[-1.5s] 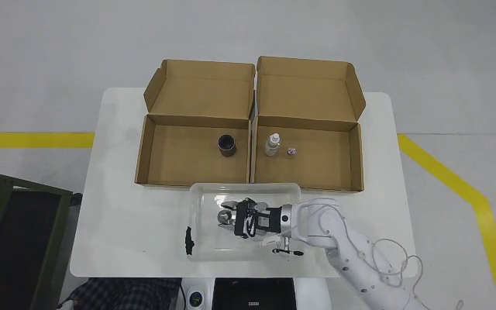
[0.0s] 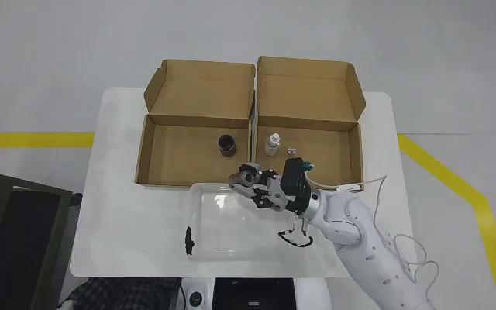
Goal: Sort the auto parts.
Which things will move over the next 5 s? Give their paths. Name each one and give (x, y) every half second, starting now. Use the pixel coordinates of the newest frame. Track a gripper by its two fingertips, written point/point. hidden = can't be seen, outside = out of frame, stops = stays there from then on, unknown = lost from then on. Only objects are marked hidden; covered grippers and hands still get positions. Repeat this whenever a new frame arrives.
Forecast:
silver cylindrical metal part: (243, 178) (243, 178) (230, 169) (222, 164) (221, 165) stops
robot's right gripper: (233, 185)/(238, 171) (232, 185)/(238, 171) (221, 176)/(227, 162) (212, 169)/(217, 156) (210, 169)/(215, 156) (211, 172)/(214, 159) (213, 171)/(217, 159) (215, 172)/(218, 160) (213, 177)/(218, 159) (204, 172)/(209, 149) (207, 182)/(223, 136)

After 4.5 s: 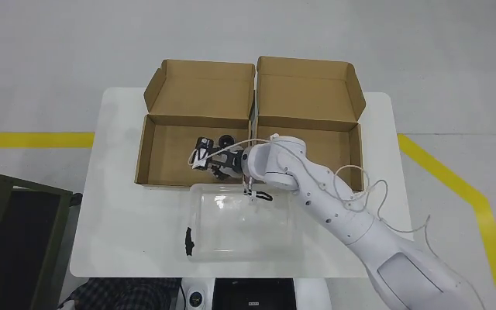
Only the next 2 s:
robot's right gripper: (204, 172)/(209, 149) (207, 182)/(223, 136) (254, 189)/(287, 143) (296, 194)/(336, 156) (302, 195)/(344, 159)

